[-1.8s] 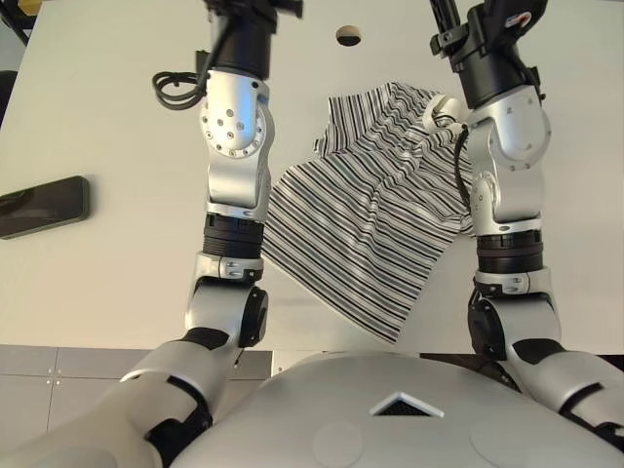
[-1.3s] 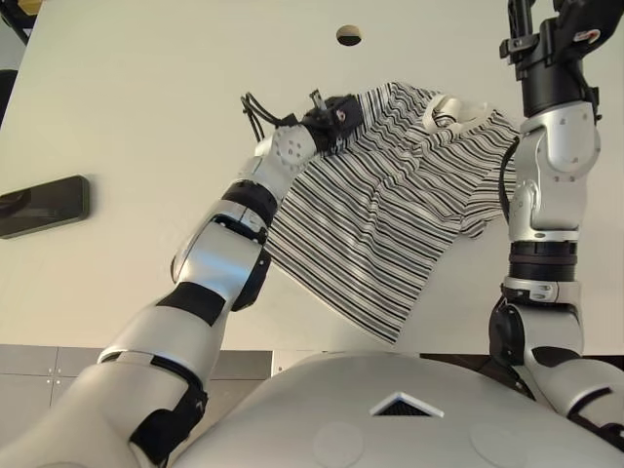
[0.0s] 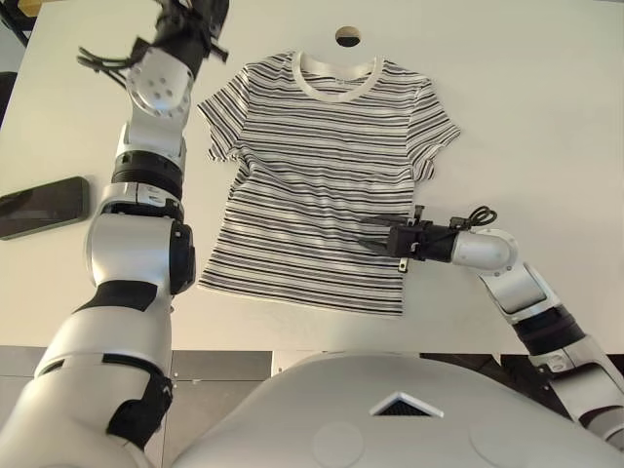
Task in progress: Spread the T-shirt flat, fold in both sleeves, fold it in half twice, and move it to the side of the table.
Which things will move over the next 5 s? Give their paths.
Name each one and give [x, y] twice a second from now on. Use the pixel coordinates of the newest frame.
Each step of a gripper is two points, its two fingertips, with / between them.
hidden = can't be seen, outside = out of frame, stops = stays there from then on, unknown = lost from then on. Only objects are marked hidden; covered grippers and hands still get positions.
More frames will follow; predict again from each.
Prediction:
black and white striped T-shirt: [323, 180] [351, 220] stops
left gripper: [198, 0]/[222, 0] outside [227, 148]/[239, 149] [226, 148]/[239, 153] [235, 151]/[242, 155] [260, 137]/[265, 140] [304, 155]/[310, 159] [314, 165]/[328, 175] [314, 125]/[347, 153] [288, 66]/[335, 102] [285, 58]/[333, 92]
right gripper: [360, 220]/[358, 242] [397, 266]/[399, 290] [411, 176]/[404, 205] [414, 143]/[403, 173] [413, 144]/[403, 175] [412, 143]/[401, 175] [438, 105]/[422, 131] [495, 118]/[477, 130] [481, 151]/[469, 161] [482, 154]/[478, 160] [437, 130]/[434, 136]

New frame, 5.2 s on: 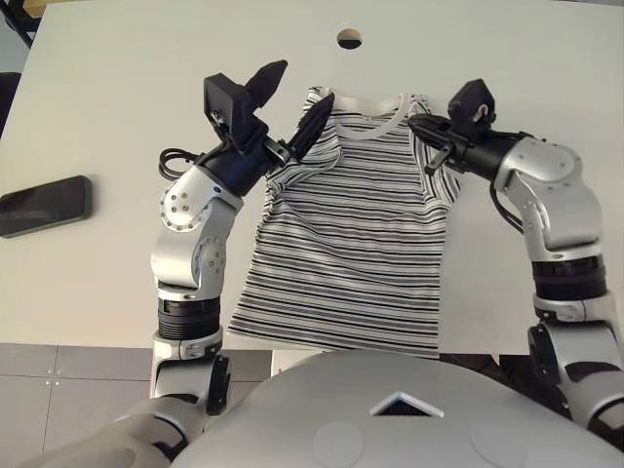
black and white striped T-shirt: [349, 225] [347, 226] [348, 222] [354, 210] [355, 205] [354, 206] [355, 206] [356, 206] [365, 225] [371, 225] [368, 181]
left gripper: [287, 60]/[334, 94] [288, 63]/[335, 93] [288, 61]/[335, 90] [256, 37]/[310, 77] [242, 145]/[258, 193] [254, 228]/[241, 270] [273, 261]/[259, 292] [280, 291]/[273, 305] [285, 326]/[282, 332] [296, 271]/[295, 279] [284, 117]/[289, 125]
right gripper: [409, 117]/[408, 123] [385, 124]/[379, 132] [381, 129]/[373, 138] [420, 44]/[393, 47] [466, 158]/[452, 168] [458, 283]/[459, 294] [431, 315]/[436, 323] [419, 320]/[423, 325] [448, 324]/[452, 332] [479, 256]/[481, 267] [456, 120]/[450, 132]

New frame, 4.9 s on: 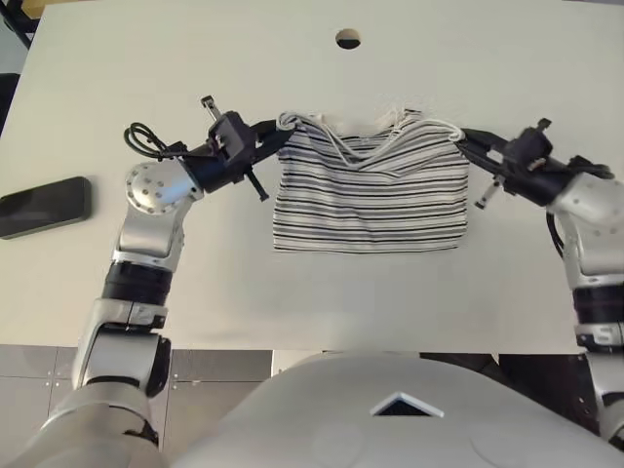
black and white striped T-shirt: [371, 184] [363, 171] [363, 171] [369, 188] [375, 195] [378, 200] [378, 200] [379, 199] [377, 210] [376, 242] [371, 242]
left gripper: [290, 123]/[293, 130] [267, 102]/[278, 113] [316, 105]/[323, 132] [321, 177]/[316, 194] [332, 114]/[327, 132] [335, 116]/[330, 138] [324, 215]/[322, 245] [339, 234]/[335, 265] [345, 256]/[340, 273] [338, 289]/[333, 297] [314, 253]/[312, 262]
right gripper: [457, 130]/[453, 139] [452, 94]/[440, 110] [414, 101]/[407, 121] [395, 203]/[398, 220] [418, 173]/[413, 201] [438, 171]/[430, 203] [452, 212]/[449, 239] [427, 217]/[449, 243] [420, 234]/[442, 250] [426, 265]/[448, 277] [428, 243]/[441, 259]

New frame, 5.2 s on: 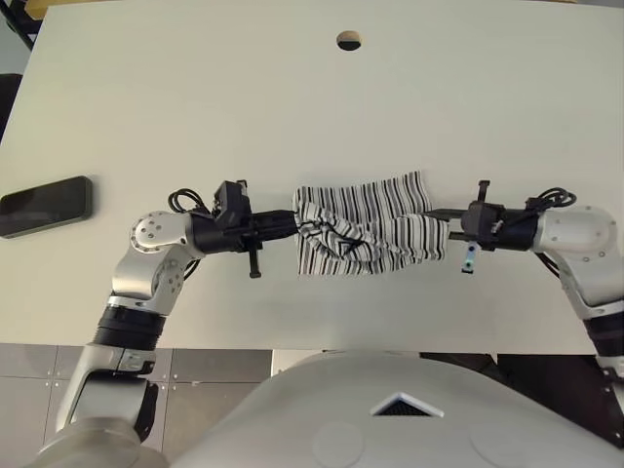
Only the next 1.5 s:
black and white striped T-shirt: [367, 225] [364, 219] [364, 218] [382, 200]
left gripper: [304, 216]/[304, 225] [285, 174]/[293, 185] [252, 131]/[263, 137] [258, 116]/[270, 123]
right gripper: [423, 214]/[429, 231] [421, 167]/[412, 189] [413, 155]/[400, 173] [397, 161]/[388, 184]

